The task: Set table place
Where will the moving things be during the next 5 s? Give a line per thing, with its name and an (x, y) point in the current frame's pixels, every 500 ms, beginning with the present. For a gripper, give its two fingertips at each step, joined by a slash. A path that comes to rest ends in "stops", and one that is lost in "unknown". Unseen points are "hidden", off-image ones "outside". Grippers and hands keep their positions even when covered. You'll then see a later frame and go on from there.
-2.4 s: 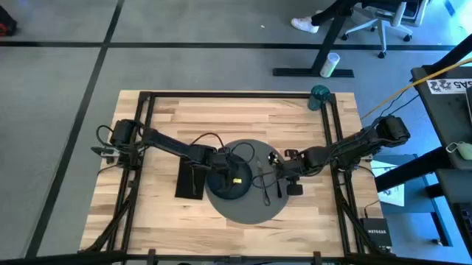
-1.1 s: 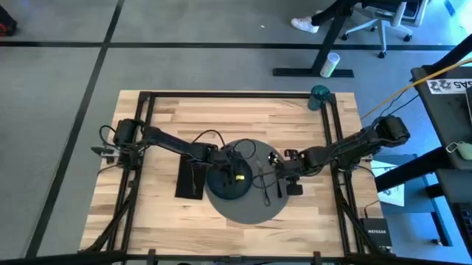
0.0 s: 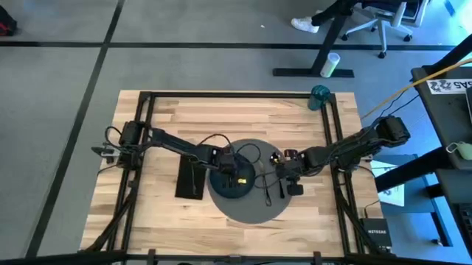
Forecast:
left gripper: (239, 184)/(239, 181) (240, 183)/(240, 180) (242, 182)/(242, 179) (243, 182)/(243, 179) (245, 182)/(245, 179) (245, 180)/(245, 177) (248, 179)/(248, 176) (252, 178)/(252, 175) (248, 176)/(248, 173) (229, 174)/(229, 171) (203, 176)/(203, 173)

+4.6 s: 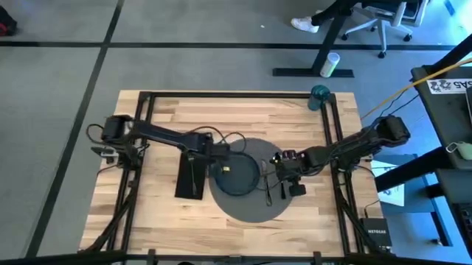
left gripper: (224, 174)/(224, 171) (198, 177)/(198, 174) (198, 173)/(198, 170) (197, 173)/(197, 170) (196, 183)/(196, 180) (199, 190)/(199, 188) (192, 188)/(193, 185) (198, 178)/(198, 175) (202, 167)/(202, 164) (203, 164)/(203, 161) (206, 162)/(206, 159)

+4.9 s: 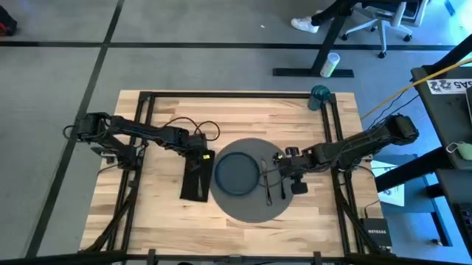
teal drinking glass: (318, 97) (318, 97) (318, 97) (318, 97) hidden hidden hidden hidden hidden hidden (282, 130)
left gripper: (206, 163)/(206, 160) (205, 160)/(205, 157) (201, 154)/(201, 151) stops
right gripper: (273, 157)/(273, 160) (275, 151)/(275, 156) (287, 131)/(286, 140) (300, 101)/(295, 117) (308, 97)/(301, 112) (316, 93)/(306, 108) (316, 91)/(307, 105) (314, 91)/(306, 102) (297, 104)/(292, 118) (285, 116)/(283, 130) (282, 122)/(281, 136)

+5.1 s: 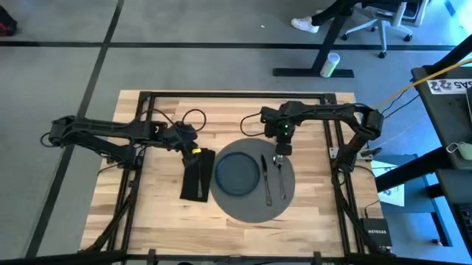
left gripper: (200, 155)/(200, 152) (199, 155)/(199, 152) (195, 152)/(195, 149) (192, 148)/(192, 146) (188, 146)/(188, 143) (183, 149)/(183, 147) (184, 154)/(184, 152) (188, 158)/(188, 156) (191, 160)/(191, 158) stops
right gripper: (282, 123)/(281, 137) (280, 124)/(280, 138) (279, 124)/(281, 140) (278, 123)/(281, 141) (278, 124)/(282, 142) (284, 127)/(287, 144) (290, 138)/(292, 148) (287, 151)/(288, 153) (280, 154)/(281, 157) stops

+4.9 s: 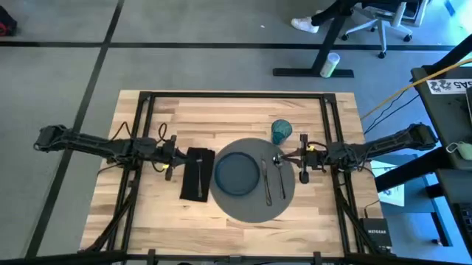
left gripper: (192, 161)/(192, 159) (191, 163)/(191, 160) (190, 164)/(190, 162) (189, 164)/(189, 162) (188, 159)/(188, 157) (188, 155)/(188, 153) (189, 145)/(188, 143) (187, 135)/(186, 133) stops
right gripper: (277, 157)/(277, 158) (277, 157)/(277, 159) (277, 157)/(277, 159) (279, 155)/(279, 157) (286, 143)/(286, 144) (294, 130)/(293, 132) (293, 132)/(292, 134) (291, 135)/(290, 137) (294, 128)/(294, 130) stops

